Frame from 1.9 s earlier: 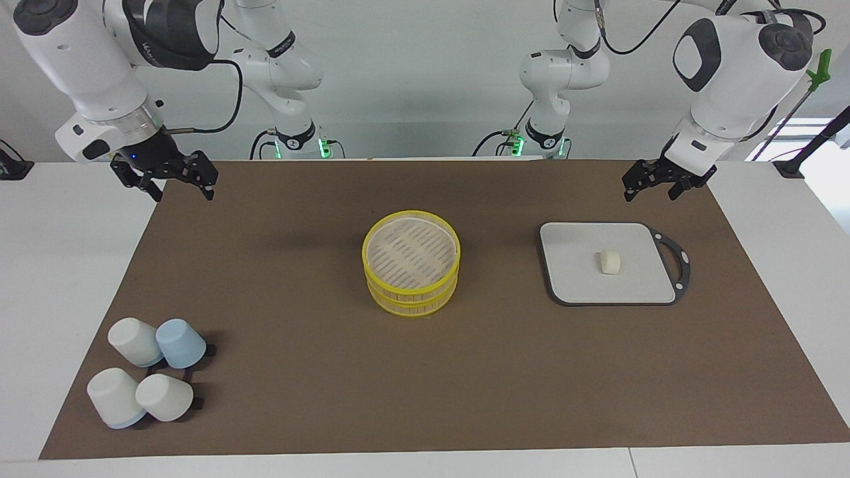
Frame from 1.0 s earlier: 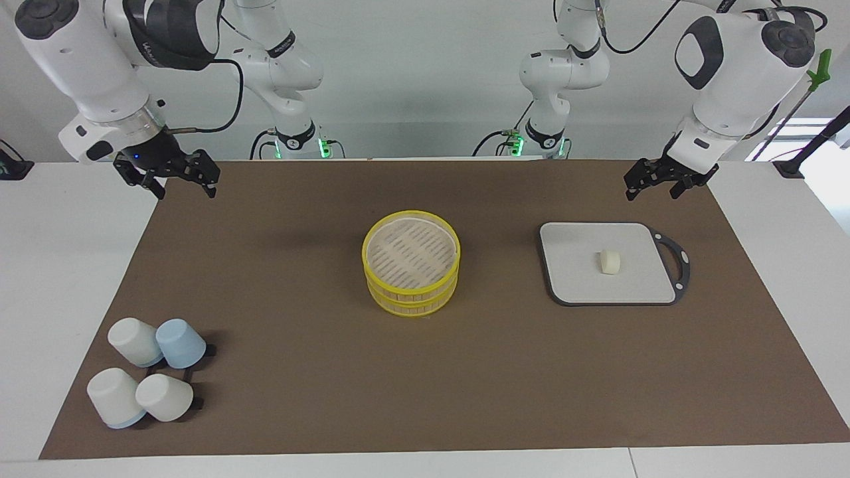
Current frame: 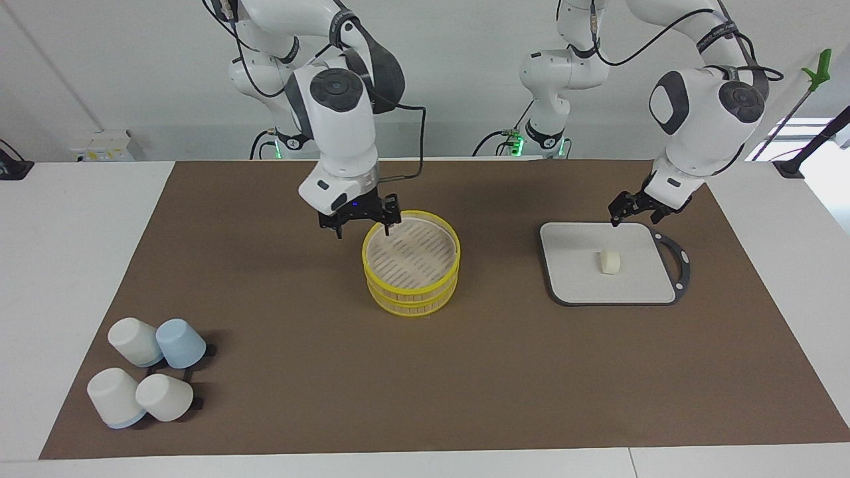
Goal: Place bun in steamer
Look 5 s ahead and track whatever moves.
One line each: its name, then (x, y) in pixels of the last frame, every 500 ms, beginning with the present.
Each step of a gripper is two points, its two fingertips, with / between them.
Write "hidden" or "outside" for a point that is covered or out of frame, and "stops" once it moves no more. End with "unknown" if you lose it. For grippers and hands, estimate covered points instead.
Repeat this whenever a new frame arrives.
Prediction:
yellow-rimmed steamer lid: (412, 254) (412, 254) (412, 254) (412, 254) (412, 254) (405, 250) (338, 256) (249, 275) (195, 289) (180, 292) (181, 290)
small white bun: (610, 262) (610, 262) (610, 262) (610, 262) (611, 262) (614, 262) (589, 258) (497, 264) (430, 270) (417, 269) (413, 267)
robot's left gripper: (616, 224)/(653, 221) (605, 246)/(639, 243) (600, 257)/(633, 253) (599, 265)/(632, 262) (600, 265)/(626, 263) (603, 264)/(609, 263) (592, 259)/(597, 258) (493, 261)/(500, 259) (413, 271)/(421, 268) (411, 270)/(420, 267) (404, 269)/(416, 266)
robot's right gripper: (341, 236)/(384, 234) (399, 240)/(439, 241) (431, 246)/(469, 248) (442, 252)/(479, 254) (448, 261)/(470, 262) (454, 254)/(457, 254) (405, 253)/(409, 253) (300, 276)/(305, 276) (246, 286)/(250, 286) (237, 287)/(241, 288) (239, 285)/(243, 285)

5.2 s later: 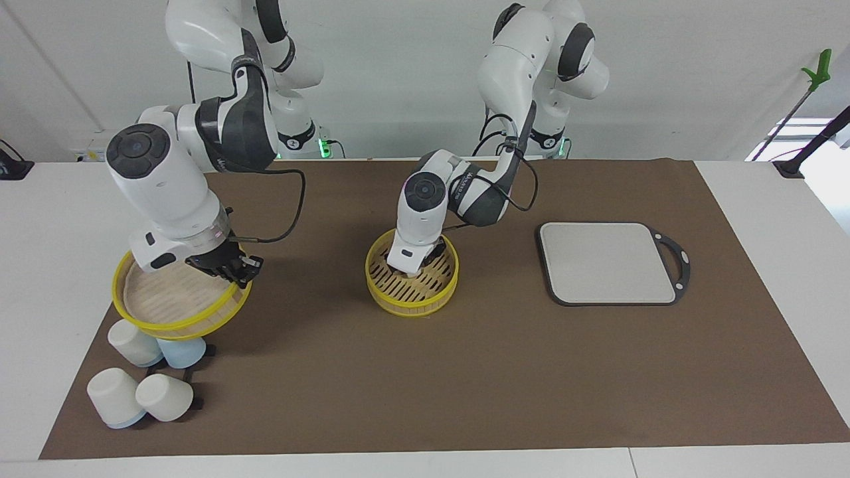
yellow-rimmed steamer lid: (182, 288) (204, 290) (282, 275) (375, 252) (398, 254) (409, 250) stops
robot's left gripper: (402, 272)/(423, 265) (415, 274)/(448, 260) (537, 267)/(568, 248) (637, 229)/(671, 217) (652, 189)/(688, 184) (647, 184)/(685, 180) stops
robot's right gripper: (239, 284)/(244, 285) (247, 287)/(251, 287) (340, 275)/(344, 275) (427, 260)/(431, 261) (438, 265)/(442, 266) (453, 259)/(457, 260) (455, 263)/(459, 263) (454, 266)/(458, 267) (455, 267)/(458, 268) (439, 258)/(468, 264) (345, 262)/(390, 260)

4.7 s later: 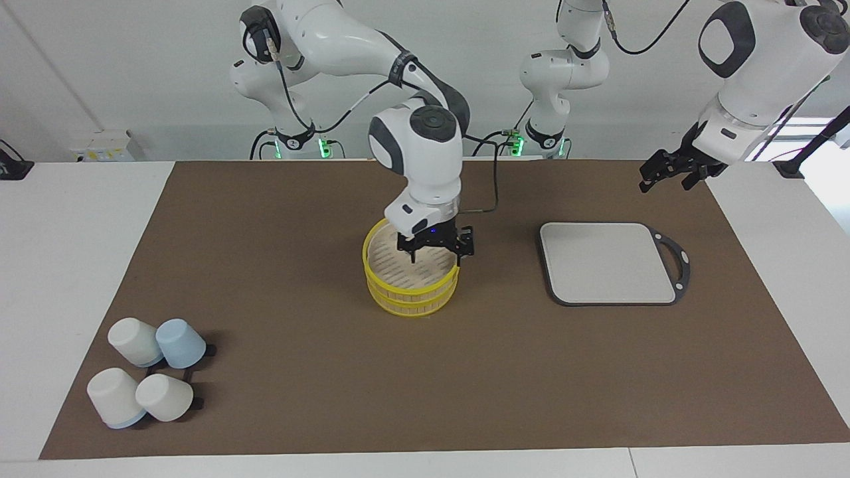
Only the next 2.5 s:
robot's right gripper: (415, 261)/(456, 264) (277, 246)/(325, 241) (185, 215)/(234, 211) (176, 206)/(224, 203) (170, 197)/(218, 195) (167, 197)/(215, 195)

